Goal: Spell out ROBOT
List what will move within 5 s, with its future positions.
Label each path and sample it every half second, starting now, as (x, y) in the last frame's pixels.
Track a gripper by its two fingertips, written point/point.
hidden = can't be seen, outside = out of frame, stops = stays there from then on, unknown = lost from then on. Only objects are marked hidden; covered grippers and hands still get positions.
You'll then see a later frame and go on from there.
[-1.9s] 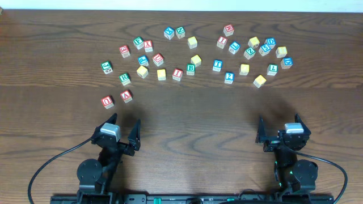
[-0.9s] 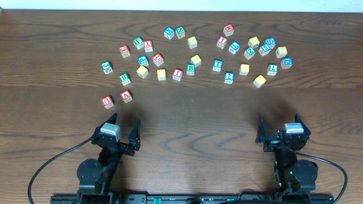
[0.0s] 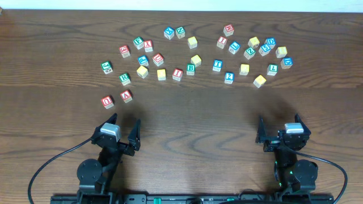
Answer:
robot's left gripper: (117, 115)/(138, 120) (117, 115)/(138, 120) (117, 115)/(138, 120) (116, 115)/(137, 119) (114, 80)/(135, 82) (104, 69)/(127, 68) (105, 74)/(128, 72) (109, 62)/(130, 57) (106, 66)/(126, 58) (111, 73)/(130, 66) (111, 73)/(130, 66)

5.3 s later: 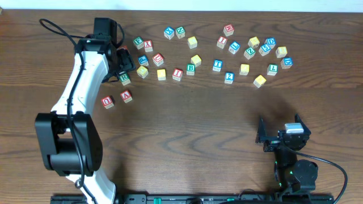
robot's left gripper: (110, 73)/(128, 66) (114, 81)/(131, 75) (114, 81)/(131, 74) (114, 81)/(131, 74) (115, 84)/(132, 78) (115, 82)/(132, 75) (115, 81)/(132, 74) (116, 81)/(132, 74) (116, 82)/(132, 76) (119, 81)/(129, 77) (120, 80)/(128, 77)

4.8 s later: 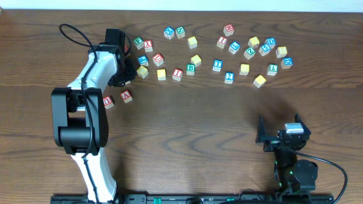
robot's left gripper: (120, 80)/(128, 77) (121, 80)/(127, 78) (121, 80)/(127, 78) (115, 66)/(122, 64) (118, 64)/(126, 63) (141, 96)/(149, 96) (158, 110)/(165, 110) (160, 113)/(167, 112) stops

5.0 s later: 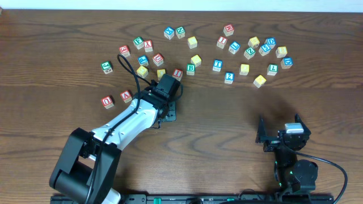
robot's left gripper: (160, 113)/(166, 113) (160, 113)/(166, 113) (157, 113)/(169, 113) (157, 113)/(169, 113) (161, 99)/(174, 100) (156, 76)/(170, 76) (137, 49)/(150, 48) (146, 54)/(158, 54) (150, 62)/(161, 62) (153, 64)/(164, 64) (157, 73)/(167, 73)

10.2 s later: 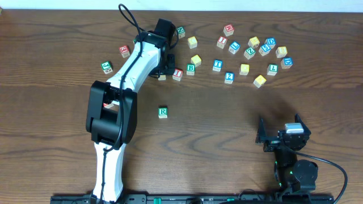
robot's left gripper: (156, 71)/(167, 71) (156, 71)/(167, 71) (156, 70)/(167, 70) (156, 69)/(167, 69) (156, 73)/(167, 73) (156, 74)/(166, 74) (157, 74)/(165, 74) (158, 74)/(164, 74) (158, 74)/(164, 74) (158, 64)/(164, 64) (154, 65)/(161, 65)

